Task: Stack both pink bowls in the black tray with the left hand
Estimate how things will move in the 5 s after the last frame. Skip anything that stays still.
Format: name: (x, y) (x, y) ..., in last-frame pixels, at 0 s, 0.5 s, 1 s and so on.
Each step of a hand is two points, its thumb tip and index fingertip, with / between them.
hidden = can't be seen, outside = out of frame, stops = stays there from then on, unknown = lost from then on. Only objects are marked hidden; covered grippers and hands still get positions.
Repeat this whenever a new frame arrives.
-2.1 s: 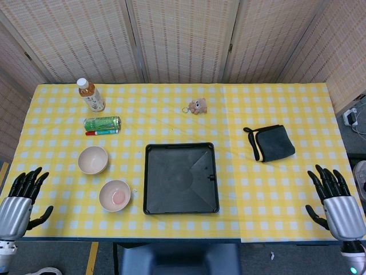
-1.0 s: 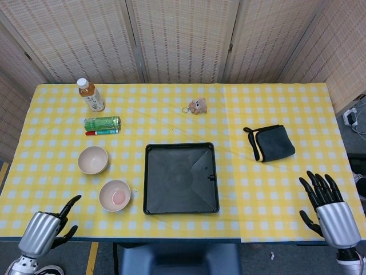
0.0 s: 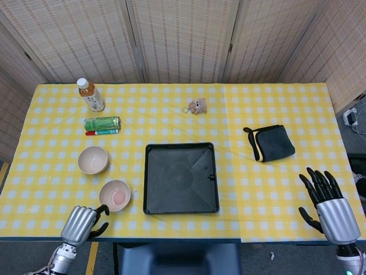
pink bowl with pink center: (115, 195) (115, 195) (115, 195) (115, 192) (129, 187) (151, 181) (169, 178) (179, 178) stops
left robot hand: (108, 223)/(108, 214) (113, 215)/(113, 206) (116, 216)/(116, 207) (115, 209)/(114, 206) (124, 205)/(124, 201) (145, 198)/(145, 195) (163, 195)/(164, 191) (173, 193)/(175, 188) (166, 191)/(172, 179) (131, 182)/(135, 170) (103, 179)/(104, 166)
right robot hand: (300, 208)/(300, 175) (300, 207)/(300, 174) (302, 208)/(303, 174) (301, 207)/(302, 174) (301, 208)/(301, 174) (305, 208)/(306, 173) (312, 207)/(316, 171) (318, 206)/(324, 171) (316, 208)/(321, 172) (310, 210)/(313, 175) (305, 211)/(307, 176)

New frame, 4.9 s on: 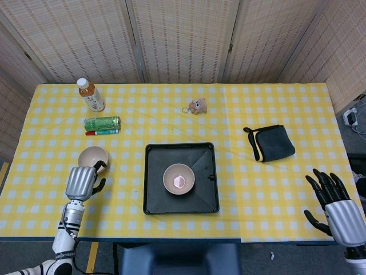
plain pale pink bowl: (93, 160) (93, 160) (93, 160) (93, 160) (99, 159) (108, 156) (136, 163) (166, 176) (180, 175) stops
left robot hand: (105, 179)/(106, 167) (97, 178)/(97, 164) (99, 177)/(98, 169) (101, 174)/(100, 170) (100, 171)/(100, 168) (105, 171)/(105, 168) (130, 180)/(130, 177) (158, 191)/(158, 188) (171, 190)/(172, 187) stops
right robot hand: (305, 211)/(307, 176) (307, 210)/(309, 175) (307, 211)/(308, 176) (307, 211)/(308, 176) (308, 212)/(309, 177) (306, 214)/(307, 179) (305, 218)/(305, 183) (309, 223)/(311, 188) (313, 222)/(316, 187) (316, 220)/(320, 185) (315, 221)/(319, 185)

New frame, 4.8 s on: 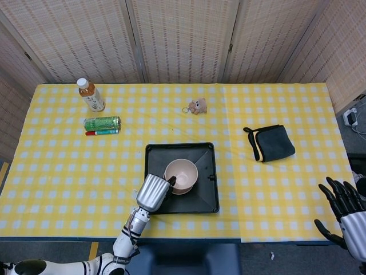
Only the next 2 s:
left robot hand: (172, 188)/(173, 185) (171, 190)/(174, 185) (165, 188)/(170, 175) (110, 190)/(114, 165) (58, 208)/(56, 177)
right robot hand: (315, 220)/(319, 184) (316, 222)/(320, 187) (316, 223)/(319, 188) (314, 219)/(318, 183) (309, 213)/(312, 178)

